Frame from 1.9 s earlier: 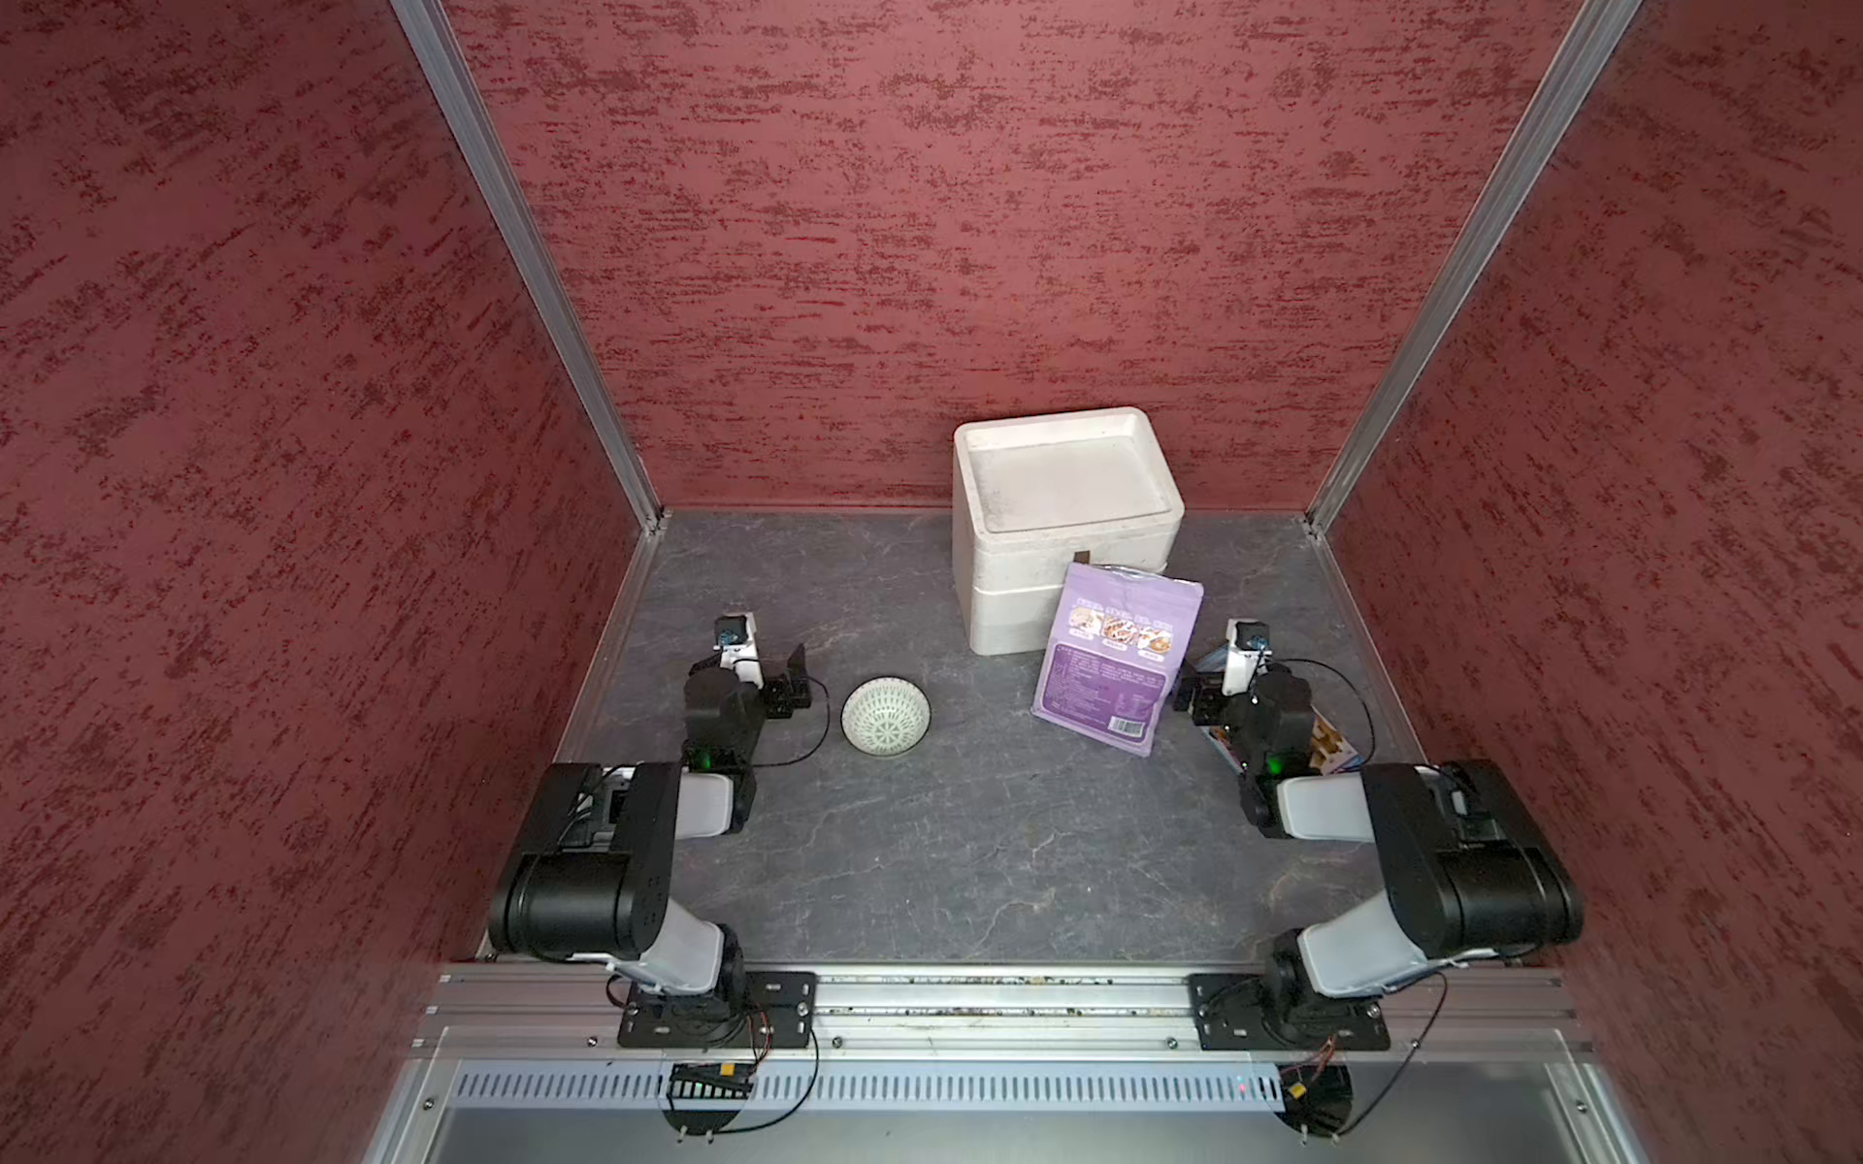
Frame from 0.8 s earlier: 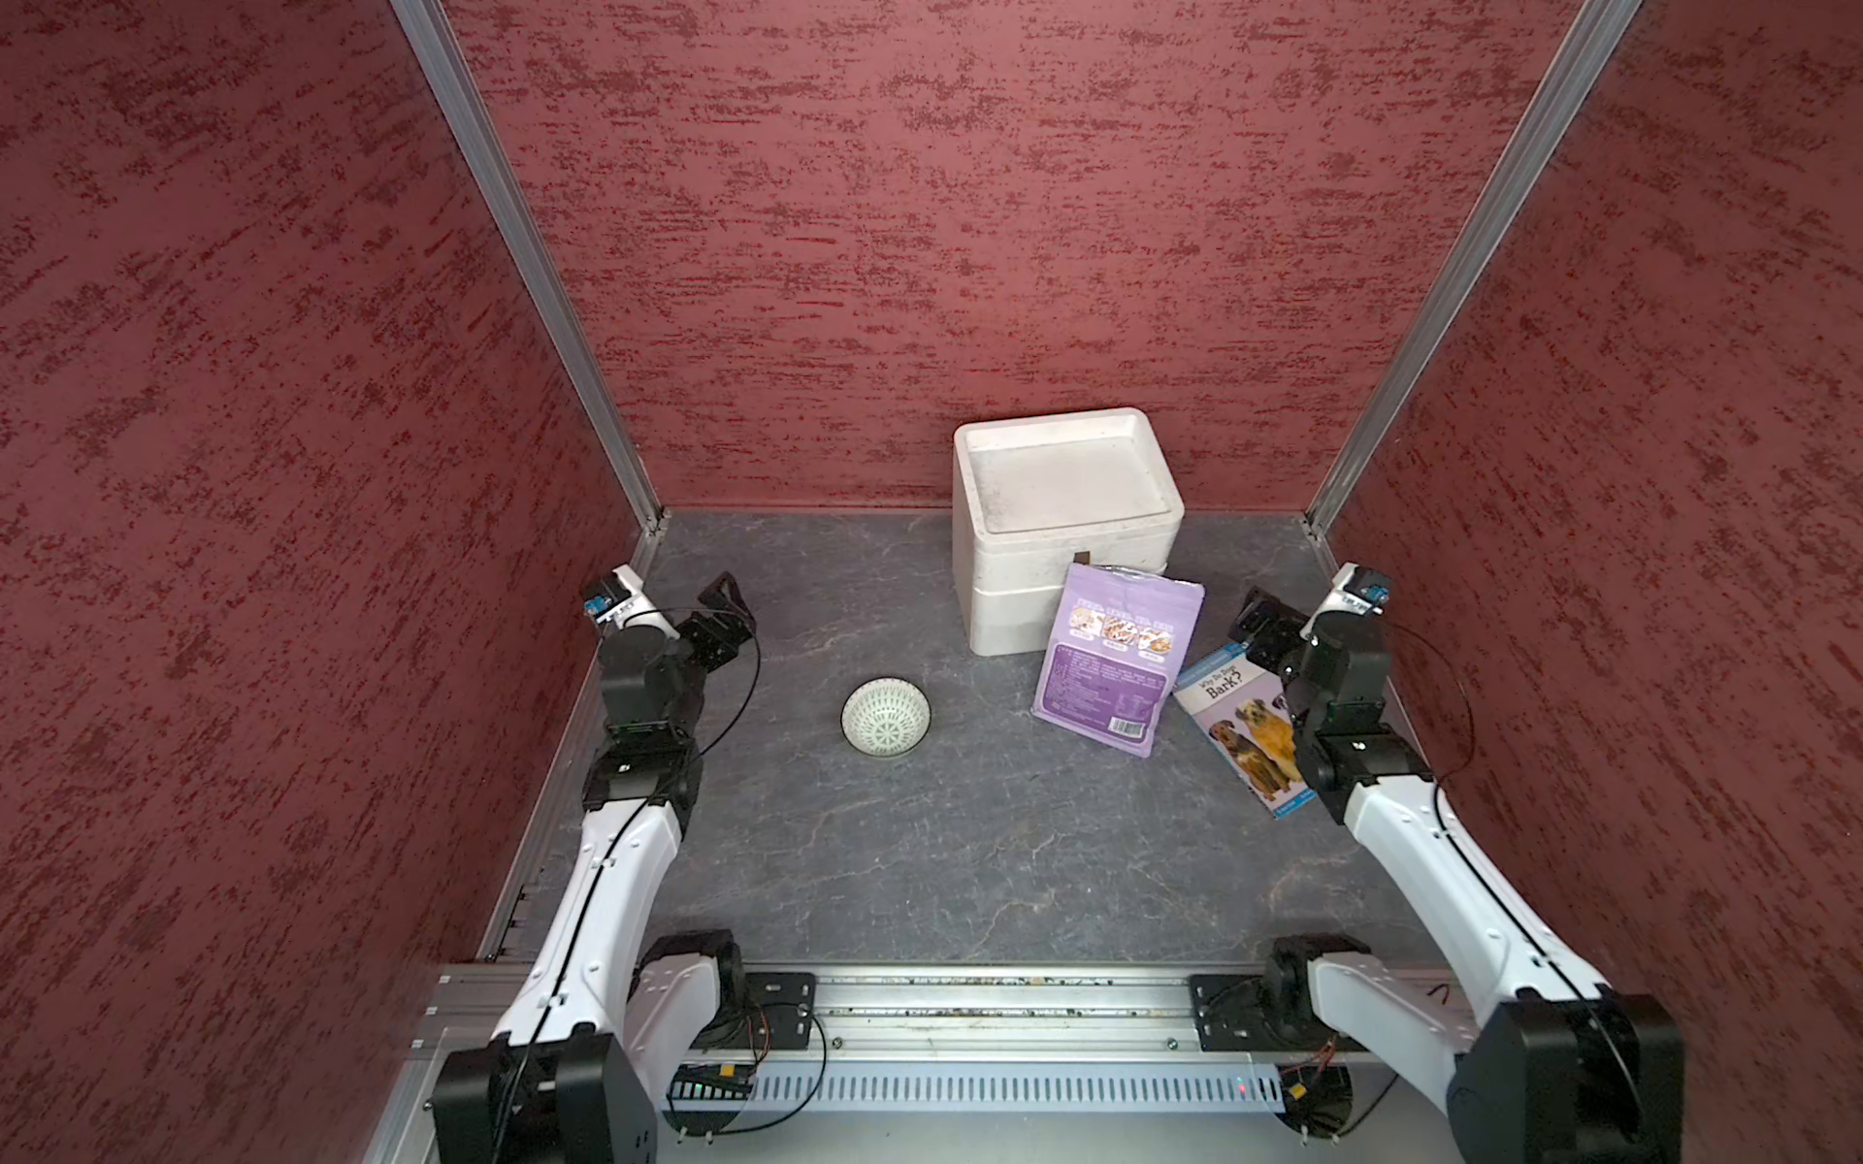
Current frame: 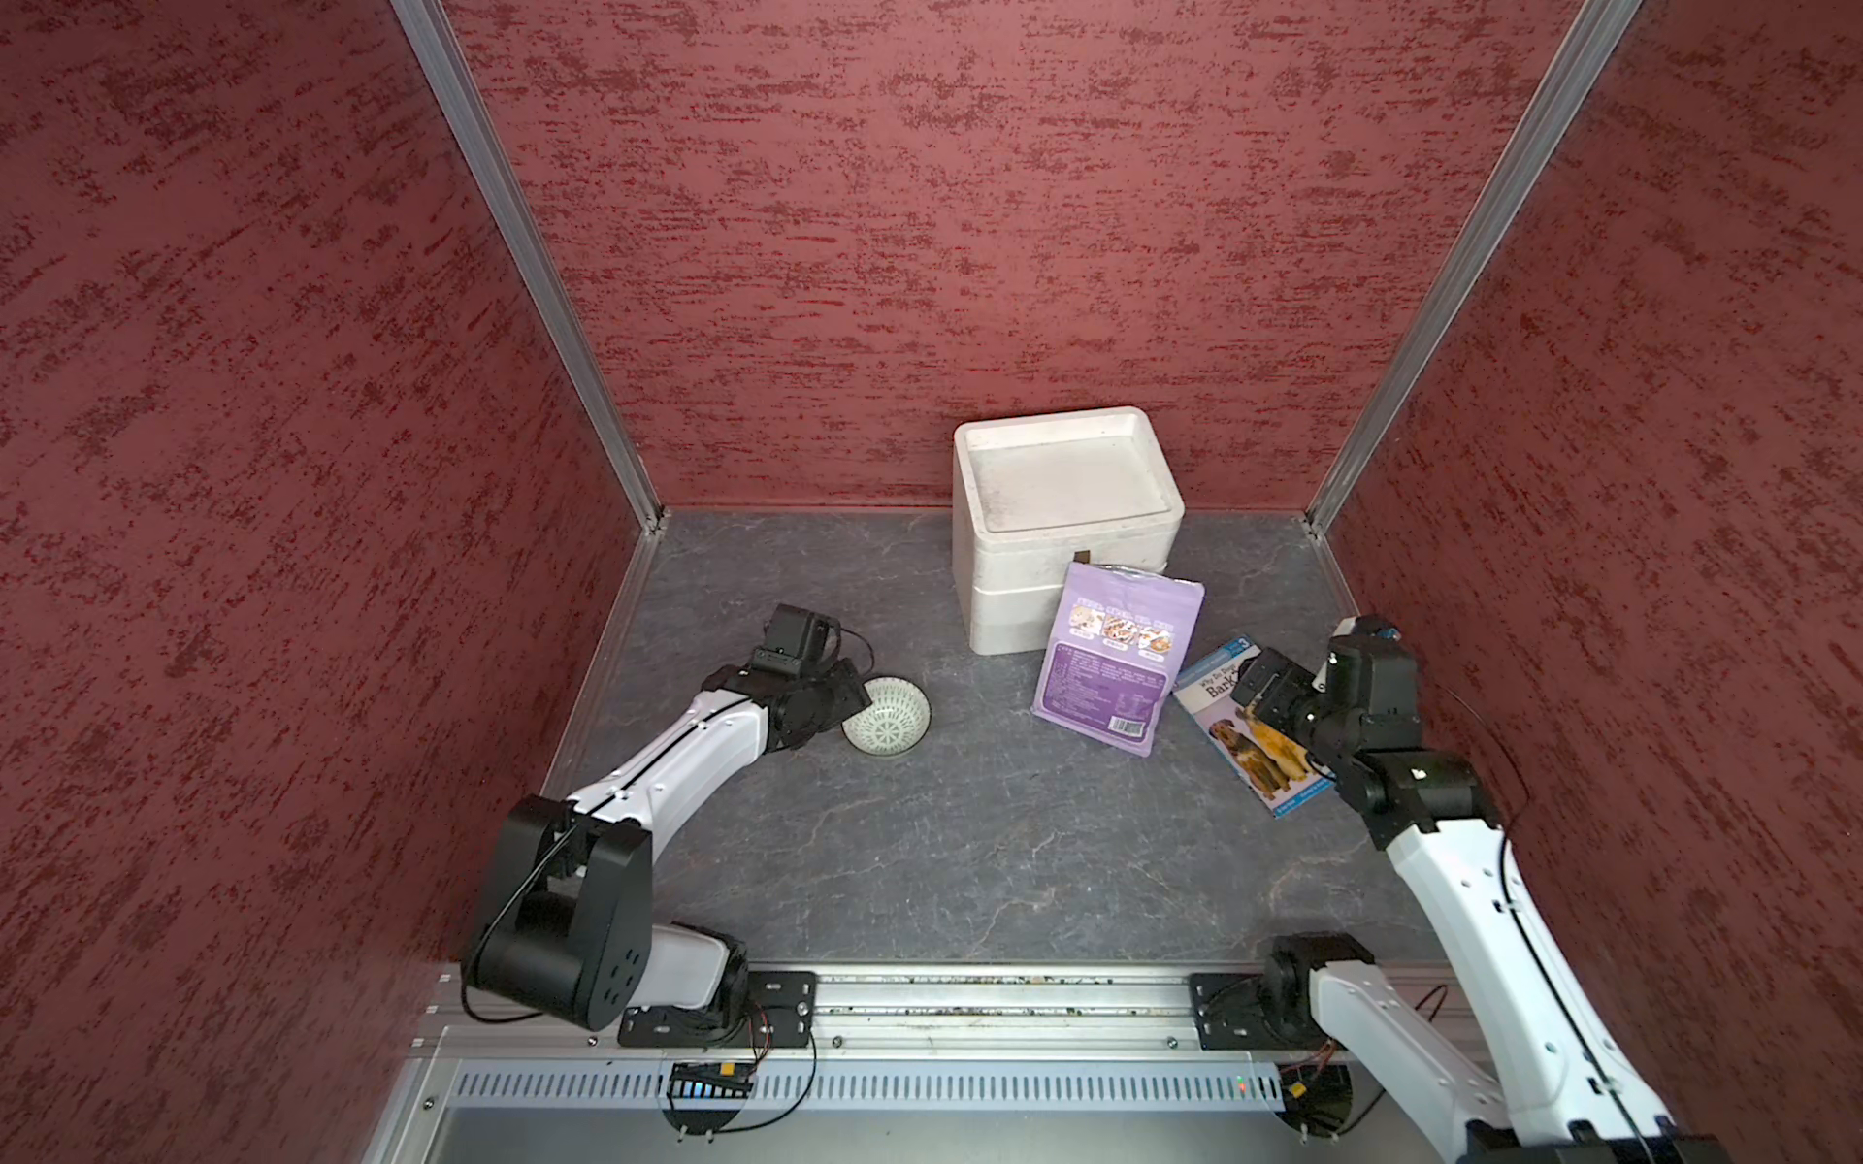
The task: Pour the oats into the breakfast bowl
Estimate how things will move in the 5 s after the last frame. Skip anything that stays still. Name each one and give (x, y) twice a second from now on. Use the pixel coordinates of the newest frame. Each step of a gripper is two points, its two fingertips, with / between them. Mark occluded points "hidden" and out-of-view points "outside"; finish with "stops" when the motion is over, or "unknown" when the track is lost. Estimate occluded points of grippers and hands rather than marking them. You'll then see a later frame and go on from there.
patterned white-green bowl: (885, 716) (888, 716) (951, 769) (992, 811) (995, 827) stops
purple oats bag: (1115, 658) (1115, 658) (1115, 658) (1115, 658) (1119, 664) (1129, 679) (1140, 695) (1143, 707) (1142, 716) stops
robot's left gripper: (820, 718)/(864, 693) (851, 734)/(865, 727) (882, 758)/(885, 757) (954, 828)/(959, 827) (946, 840)/(955, 838) (917, 827)/(974, 812) (953, 748)/(1005, 727) (1046, 669)/(1071, 646) (1084, 672)/(1098, 654) (1097, 673)/(1108, 659) (1098, 661)/(1109, 645)
robot's right gripper: (1246, 665)/(1313, 708) (1241, 669)/(1311, 710) (1236, 670)/(1306, 708) (1200, 637)/(1266, 662) (1161, 604)/(1221, 618) (1154, 598)/(1175, 600) (1180, 631)/(1182, 631) (1151, 693)/(1154, 693) stops

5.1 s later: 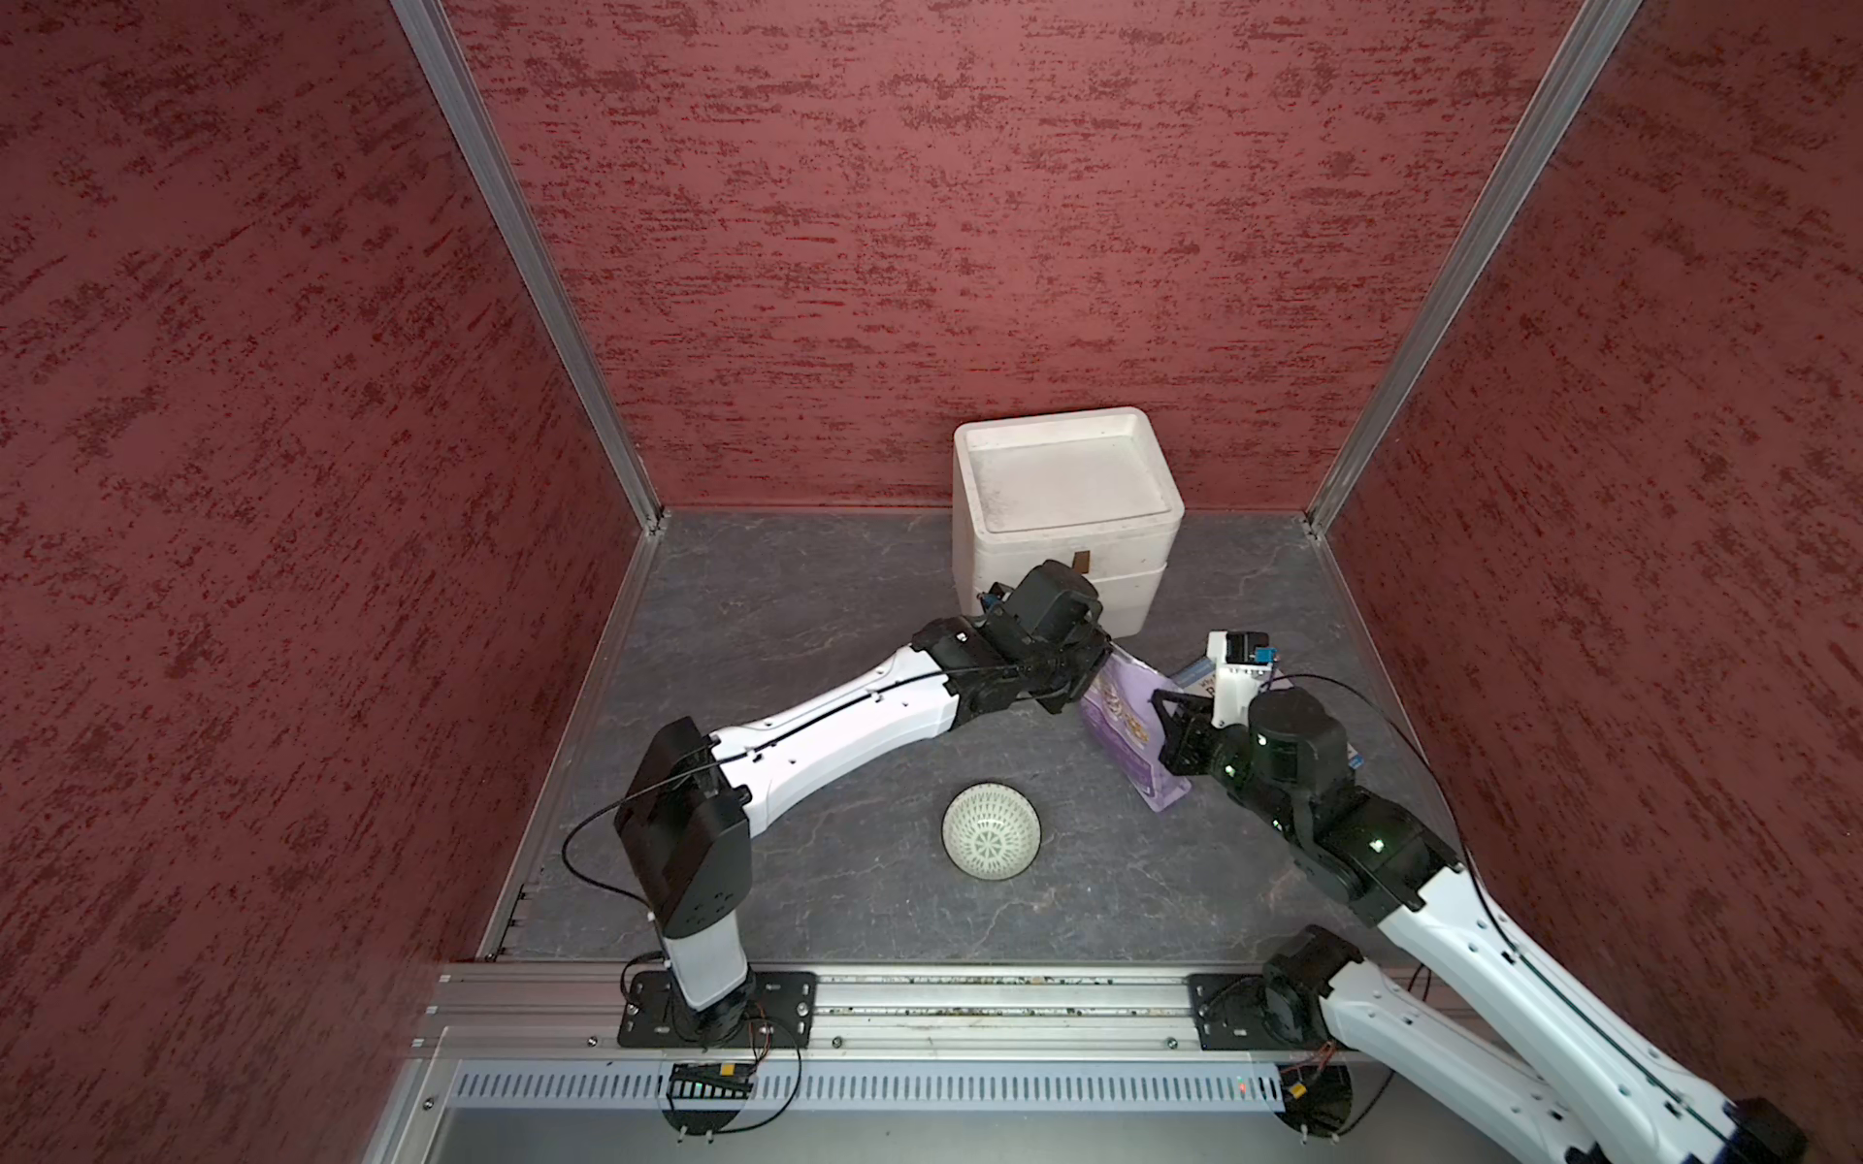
robot's right gripper: (1153, 697)/(1156, 697) (1153, 698)/(1156, 699) (1152, 701)/(1155, 701) (1136, 692)/(1168, 692) (1141, 654)/(1168, 657) (1124, 663)/(1142, 664) stops

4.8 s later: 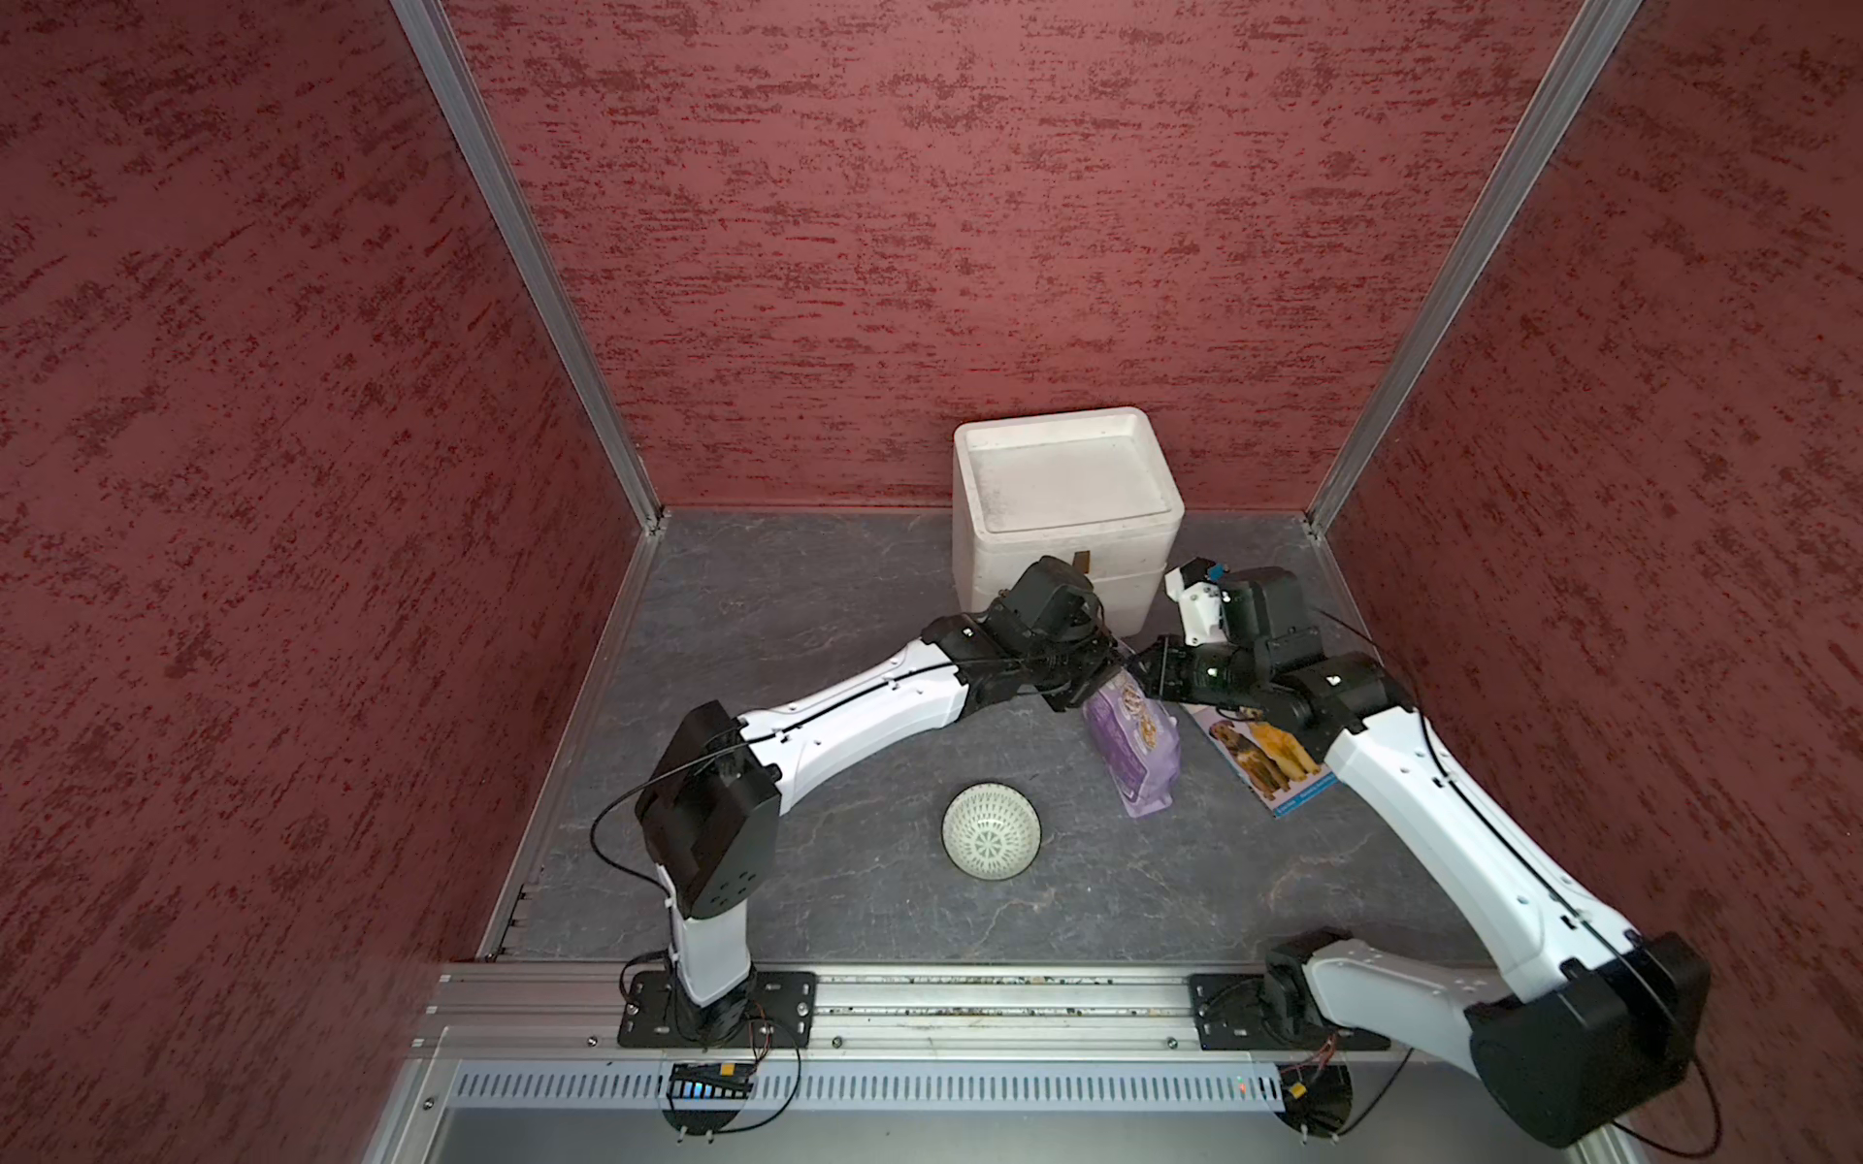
purple oats bag: (1132, 736) (1135, 736) (1122, 728) (1114, 720) (1125, 713) (1128, 712) (1123, 711) (1098, 708) (1061, 705) (1057, 701) (1051, 690)
robot's left gripper: (1118, 665)/(1123, 659) (1126, 658)/(1126, 658) (1107, 664)/(1107, 663) (1086, 612)/(1087, 612) (1067, 632)/(1096, 611) (1087, 653)/(1118, 633) (1112, 641)/(1112, 641) (1076, 634)/(1077, 634) (1044, 644)/(1045, 644) stops
robot's right gripper: (1129, 665)/(1131, 665) (1134, 665)/(1137, 666) (1167, 652)/(1170, 652) (1168, 647)/(1171, 648) (1158, 636)/(1161, 636) (1151, 639)/(1154, 639) (1152, 633)/(1154, 634) (1149, 605)/(1151, 605) (1106, 614)/(1139, 615) (1118, 679)/(1171, 672) (1067, 746)/(1123, 728)

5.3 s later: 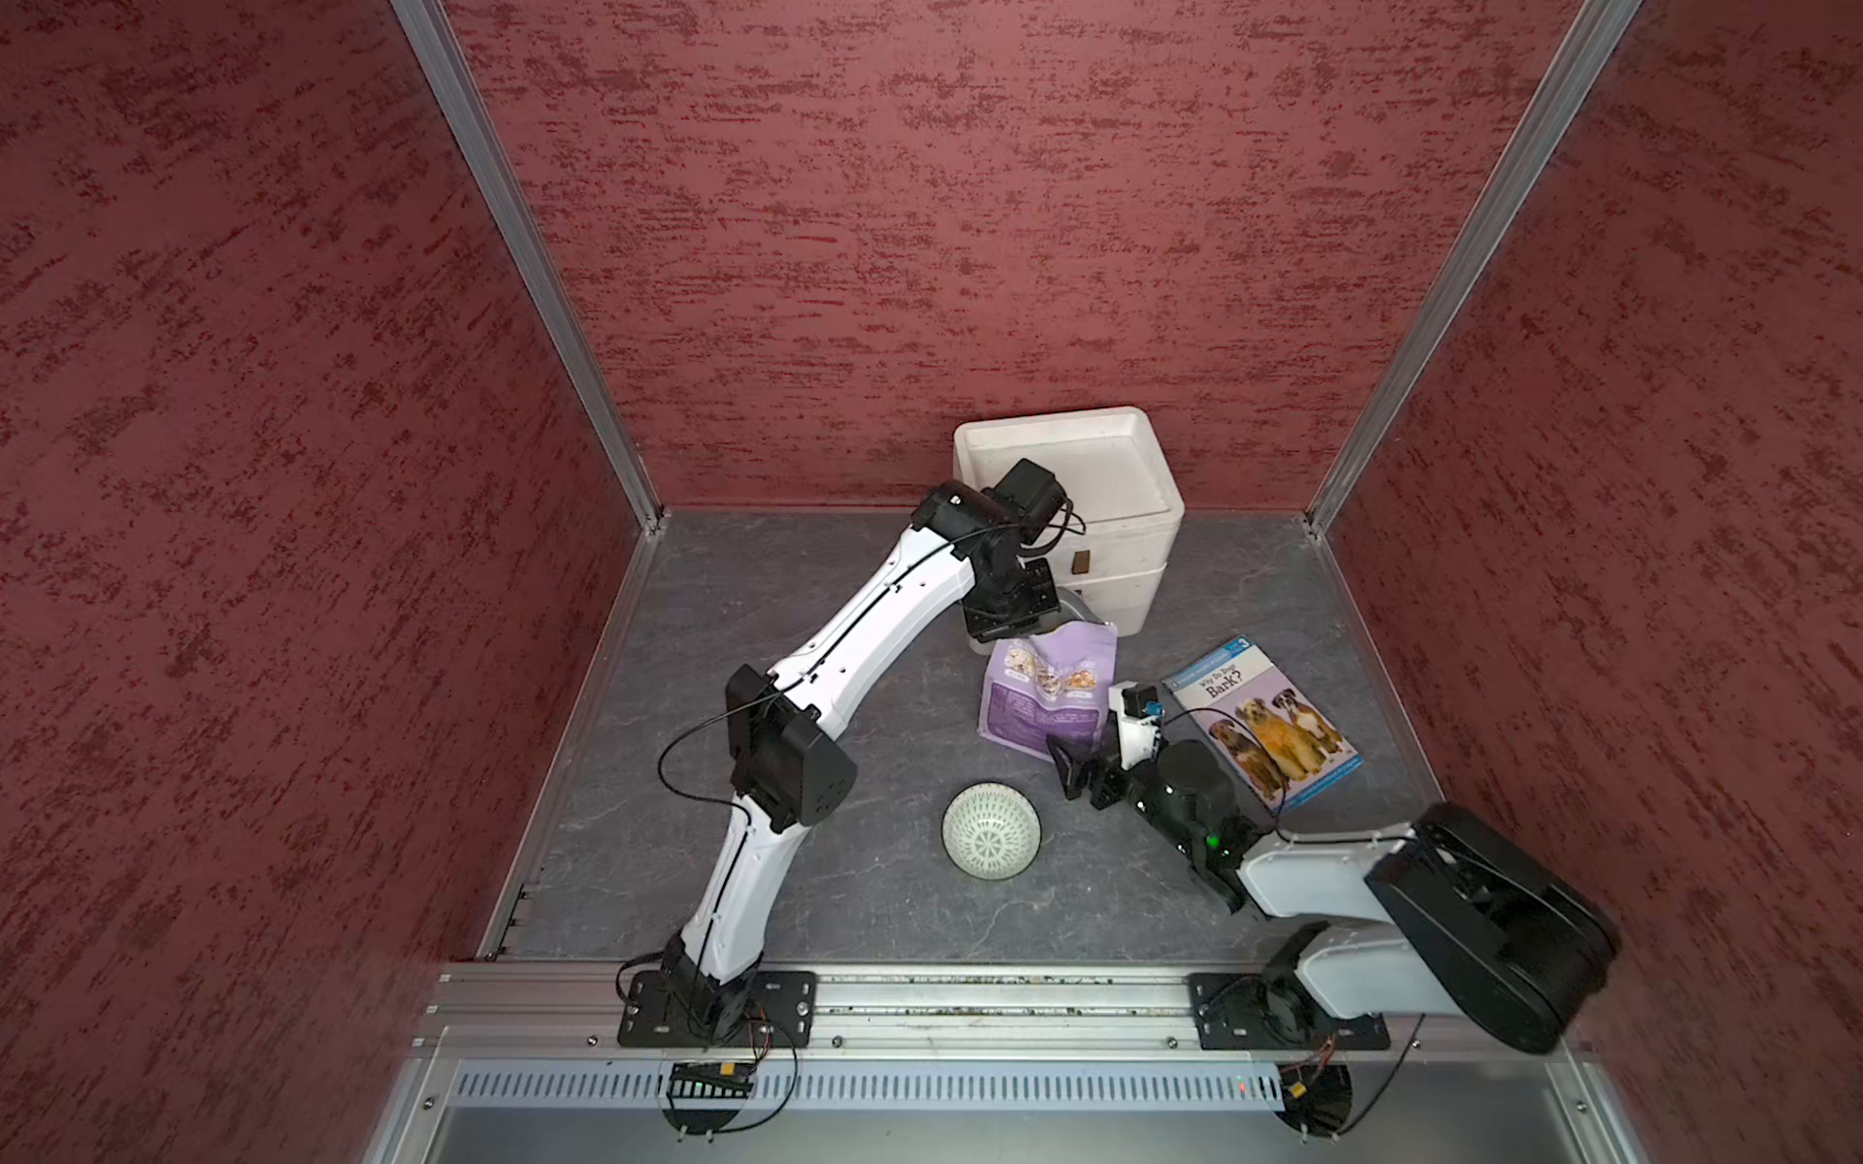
purple oats bag: (1048, 684) (1028, 684) (1007, 684) (1002, 680) (1000, 679) (1001, 668) (1001, 637) (1018, 668) (1052, 710) (1093, 761) (1098, 783)
robot's left gripper: (1031, 632)/(1031, 632) (1006, 630)/(1006, 629) (999, 620)/(999, 620) (995, 621)/(996, 621) (987, 620)/(988, 620) (976, 604)/(976, 603) (939, 565)/(962, 550) (873, 598)/(907, 569) (857, 659)/(888, 630) (907, 716)/(939, 691) (932, 741)/(963, 715)
robot's right gripper: (1048, 739)/(1104, 717) (1044, 727)/(1100, 698) (1027, 750)/(1077, 713) (1008, 735)/(1057, 706) (998, 708)/(1033, 687) (1024, 691)/(1040, 681) (1032, 674)/(1049, 658) (1062, 687)/(1077, 666) (1122, 749)/(1130, 725) (1158, 779)/(1160, 754) (1156, 798)/(1152, 774)

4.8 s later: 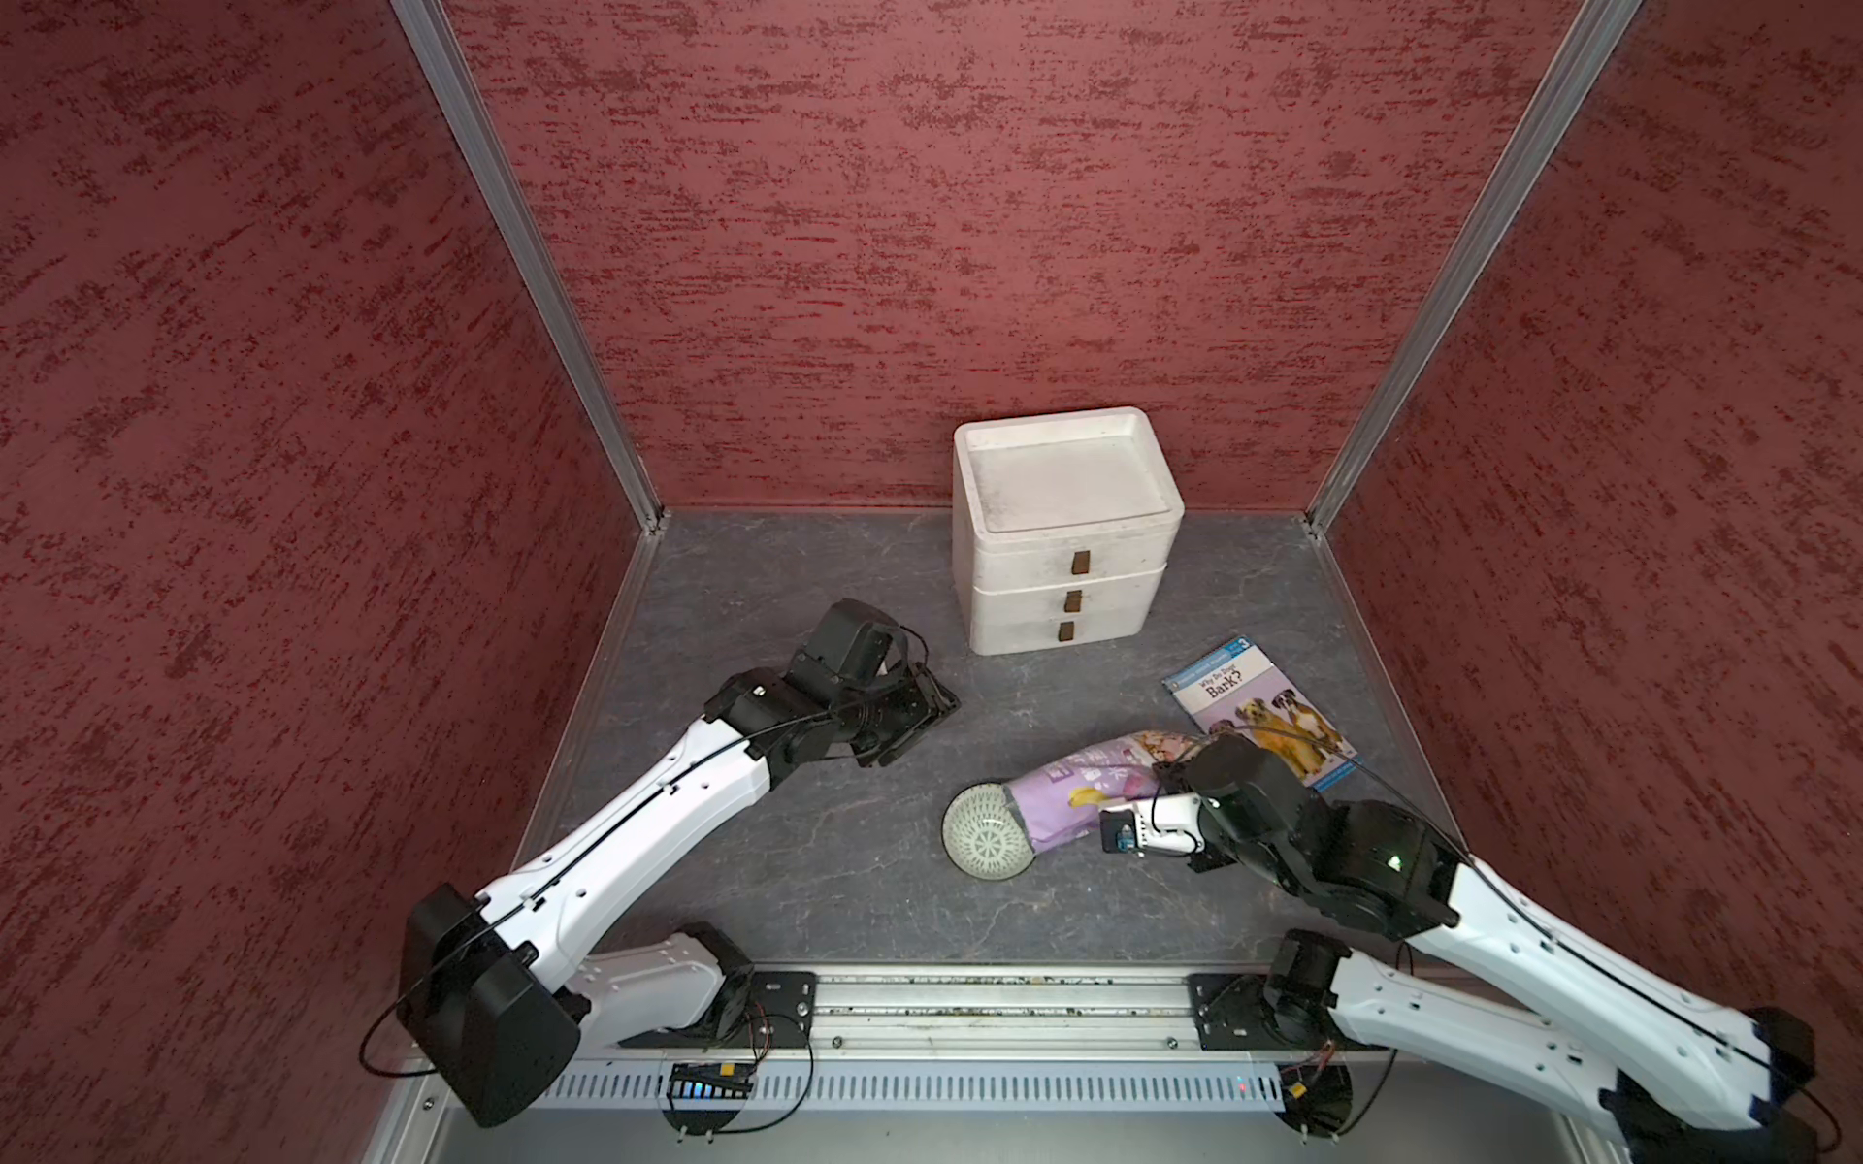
purple oats bag: (1100, 786) (1095, 780) (1088, 774) (1083, 769) (1078, 766) stops
robot's left gripper: (928, 730)/(958, 705) (938, 743)/(968, 717) (944, 754)/(973, 729) (953, 763)/(980, 738) stops
robot's right gripper: (1161, 792)/(1159, 767) (1145, 784)/(1142, 761) (1135, 774)/(1130, 753) (1122, 771)/(1115, 751) (1118, 764)/(1110, 746) (1109, 760)/(1100, 744) (1104, 758)/(1094, 743) stops

